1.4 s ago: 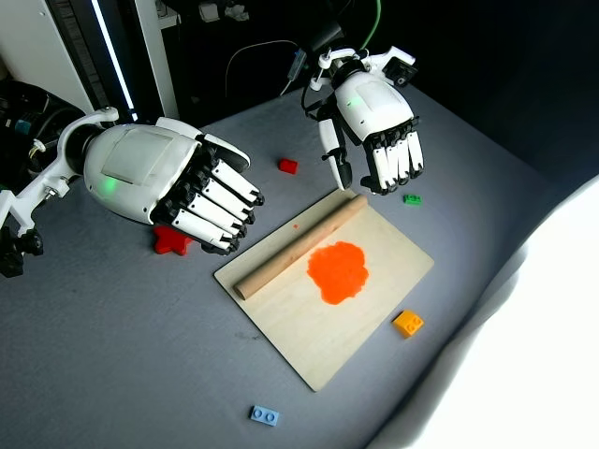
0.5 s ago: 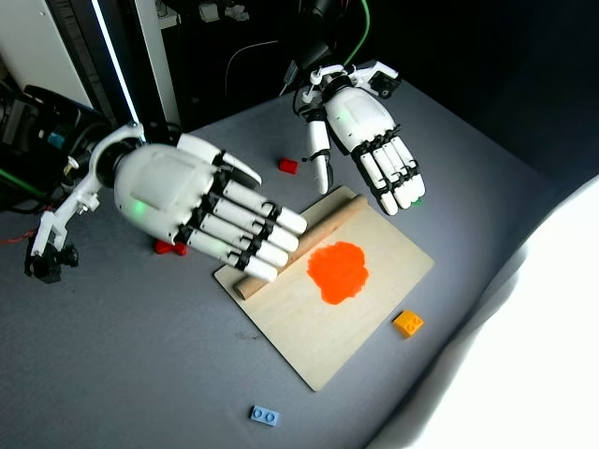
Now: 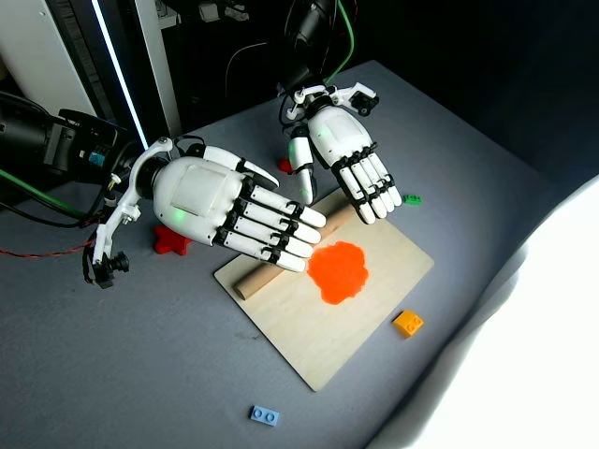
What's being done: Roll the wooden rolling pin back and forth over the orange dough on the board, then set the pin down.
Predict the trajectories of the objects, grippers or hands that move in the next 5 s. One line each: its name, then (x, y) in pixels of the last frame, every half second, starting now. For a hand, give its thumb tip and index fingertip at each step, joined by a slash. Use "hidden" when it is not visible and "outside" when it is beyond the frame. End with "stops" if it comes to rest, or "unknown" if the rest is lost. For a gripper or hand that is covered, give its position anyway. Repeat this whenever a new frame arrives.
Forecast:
wooden rolling pin: (300, 247) (300, 247) (300, 247) (300, 247) (300, 247) (300, 247) (303, 249) (306, 254) (310, 258) (314, 262) (318, 267)
left robot hand: (277, 185)/(324, 223) (279, 201)/(324, 237) (280, 217)/(324, 251) (283, 230)/(324, 264) (286, 233)/(327, 267) (290, 236)/(330, 271) (293, 241)/(332, 276) (295, 246)/(334, 282) (298, 251)/(336, 289) (301, 256)/(340, 295) (306, 259)/(343, 300)
right robot hand: (308, 203)/(371, 222) (305, 209)/(364, 228) (302, 214)/(357, 235) (300, 219)/(353, 241) (303, 222)/(356, 243) (305, 225)/(359, 246) (308, 228)/(362, 248) (311, 230)/(366, 249) (314, 234)/(369, 254) (317, 239)/(373, 259) (320, 242)/(376, 262)

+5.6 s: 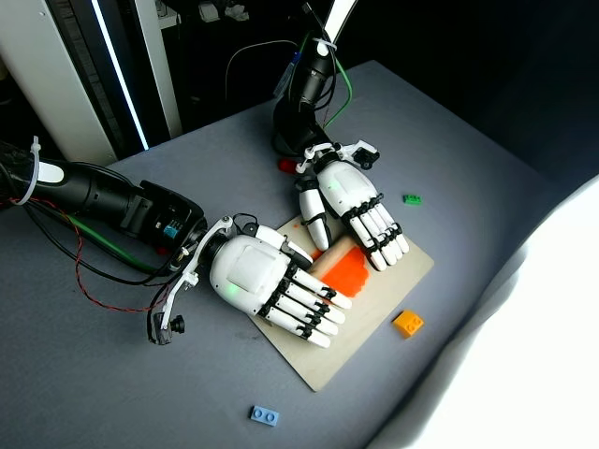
wooden rolling pin: (322, 271) (325, 275) (328, 279) (331, 283) (334, 287) (338, 293) (342, 296) (343, 298) stops
left robot hand: (311, 263)/(350, 305) (314, 267)/(353, 310) (318, 270)/(357, 316) (322, 274)/(360, 321) (327, 279)/(365, 326) (333, 282)/(371, 332) (337, 286)/(374, 338) (339, 290)/(377, 341) stops
right robot hand: (324, 249)/(382, 268) (328, 253)/(387, 273) (333, 257)/(391, 277) (337, 261)/(396, 282) (339, 266)/(399, 288) (344, 270)/(404, 291) (348, 274)/(409, 296) (350, 276)/(411, 298) (351, 280)/(413, 302) (351, 280)/(410, 304) (351, 280)/(407, 306)

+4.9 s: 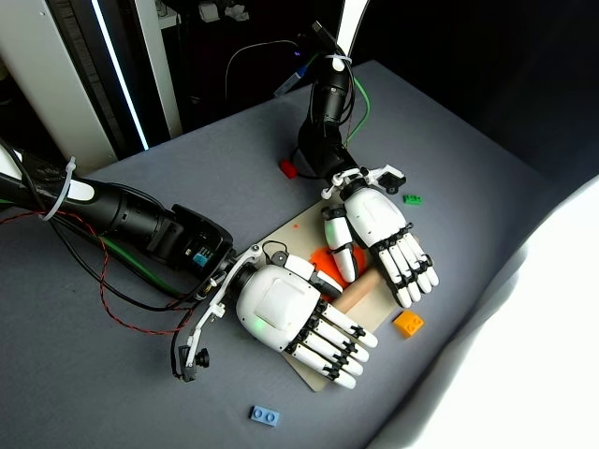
wooden rolling pin: (345, 301) (345, 301) (344, 300) (343, 298) (342, 296) (340, 293) (337, 290) (335, 287) (332, 284) (329, 281) (326, 277)
left robot hand: (342, 292)/(376, 344) (342, 292)/(376, 344) (342, 292)/(374, 342) (340, 289)/(372, 339) (338, 286)/(370, 335) (333, 282)/(366, 330) (328, 277)/(360, 325) (323, 274)/(355, 320) (319, 271)/(351, 318) (315, 268)/(345, 315) (311, 265)/(340, 312)
right robot hand: (351, 281)/(407, 306) (349, 279)/(405, 305) (347, 276)/(402, 303) (342, 269)/(395, 296) (336, 263)/(389, 290) (333, 257)/(385, 285) (333, 253)/(384, 280) (331, 248)/(380, 276) (328, 242)/(377, 271) (323, 238)/(373, 267) (320, 235)/(369, 264)

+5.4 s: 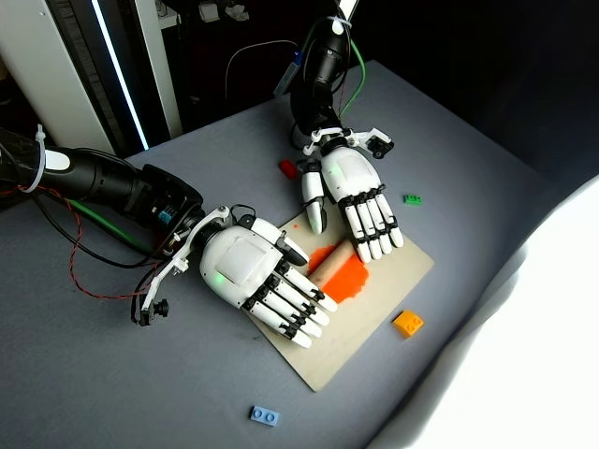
wooden rolling pin: (324, 273) (321, 270) (319, 267) (315, 264) (313, 261) (311, 259) (309, 256) stops
left robot hand: (307, 262)/(336, 309) (305, 260)/(333, 307) (302, 258)/(330, 305) (298, 254)/(326, 302) (296, 252)/(323, 300) (294, 251)/(321, 298) (293, 250)/(320, 297) stops
right robot hand: (318, 233)/(366, 261) (314, 228)/(362, 256) (312, 225)/(359, 253) (311, 222)/(357, 253) (306, 219)/(351, 251) (304, 218)/(347, 249) (301, 217)/(343, 248) (298, 215)/(340, 248) (298, 213)/(339, 247) (301, 214)/(342, 248) (306, 215)/(347, 249)

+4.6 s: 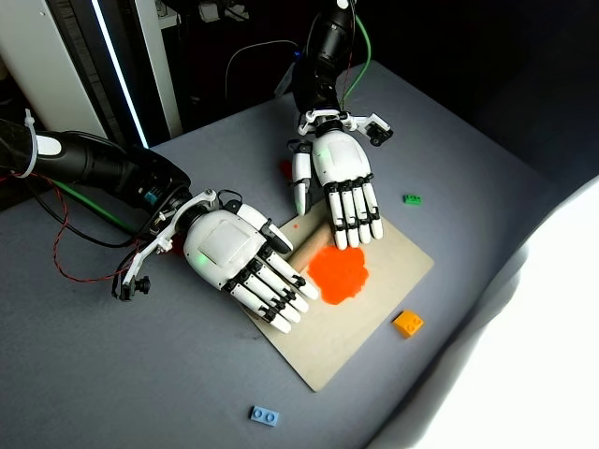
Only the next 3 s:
left robot hand: (291, 250)/(316, 297) (291, 250)/(316, 299) (292, 252)/(316, 301) (293, 252)/(316, 301) (300, 251)/(324, 302) (304, 252)/(332, 307) (280, 258)/(318, 323)
right robot hand: (301, 214)/(343, 248) (307, 215)/(348, 249) (312, 215)/(356, 250) (323, 214)/(370, 250) (326, 210)/(373, 248) (330, 200)/(376, 243) (334, 180)/(381, 227)

